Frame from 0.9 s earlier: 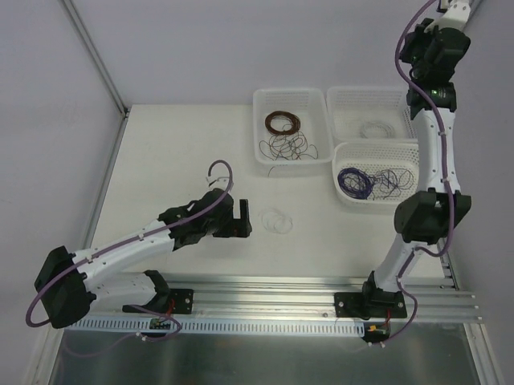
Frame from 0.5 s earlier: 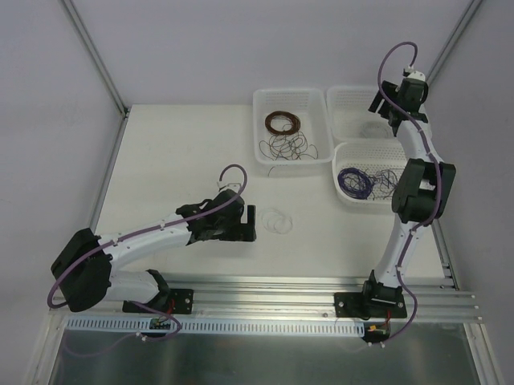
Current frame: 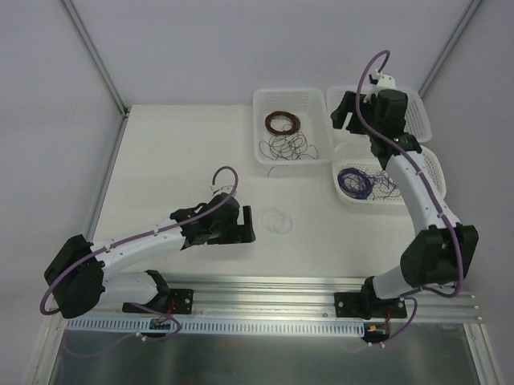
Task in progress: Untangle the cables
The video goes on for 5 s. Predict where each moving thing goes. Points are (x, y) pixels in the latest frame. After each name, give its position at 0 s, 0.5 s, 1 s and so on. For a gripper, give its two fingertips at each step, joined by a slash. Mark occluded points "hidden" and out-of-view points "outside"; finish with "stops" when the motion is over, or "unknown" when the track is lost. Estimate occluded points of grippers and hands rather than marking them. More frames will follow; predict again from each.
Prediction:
thin white cable: (276, 221) (276, 221) (276, 221) (274, 216) (272, 210) (276, 204) (278, 198) (275, 185) (275, 183) (282, 183) (307, 188)
robot's left gripper: (228, 239)/(255, 237) (224, 241)/(251, 238) (222, 243)/(247, 239) (221, 244)/(247, 240) (222, 243)/(247, 239) (228, 236)/(253, 233) (245, 224)/(266, 221) (258, 215)/(276, 213) (259, 209)/(269, 206) (247, 200)/(260, 194) (218, 205)/(230, 196)
robot's right gripper: (333, 115)/(355, 118) (289, 210)/(305, 210) (280, 217)/(288, 219) (280, 226)/(280, 226) (285, 189)/(285, 189) (293, 187)/(293, 187) (296, 184)/(296, 184) (291, 184)/(291, 184) (289, 185)/(289, 185) (293, 187)/(293, 187) (324, 167)/(324, 167)

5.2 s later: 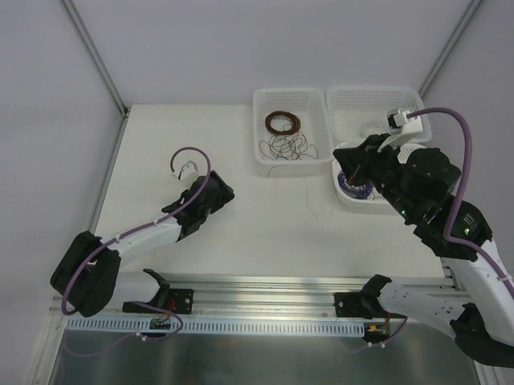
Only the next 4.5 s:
thin white cable: (319, 191) (362, 129) (374, 129) stops
robot's left gripper: (214, 200)/(231, 189) (189, 190)/(216, 184) (166, 203)/(196, 202) (159, 204)/(191, 202) (153, 202)/(185, 199) (146, 202)/(177, 197) (144, 204)/(175, 198) (133, 208)/(162, 201) (132, 212)/(161, 204) (131, 213)/(160, 204)
robot's right gripper: (336, 150)/(336, 150) (377, 104)/(377, 104) (407, 61)/(407, 61) (377, 94)/(395, 100) (375, 108)/(400, 118) (375, 138)/(404, 147) (379, 205)/(411, 211) (397, 230)/(432, 239) stops

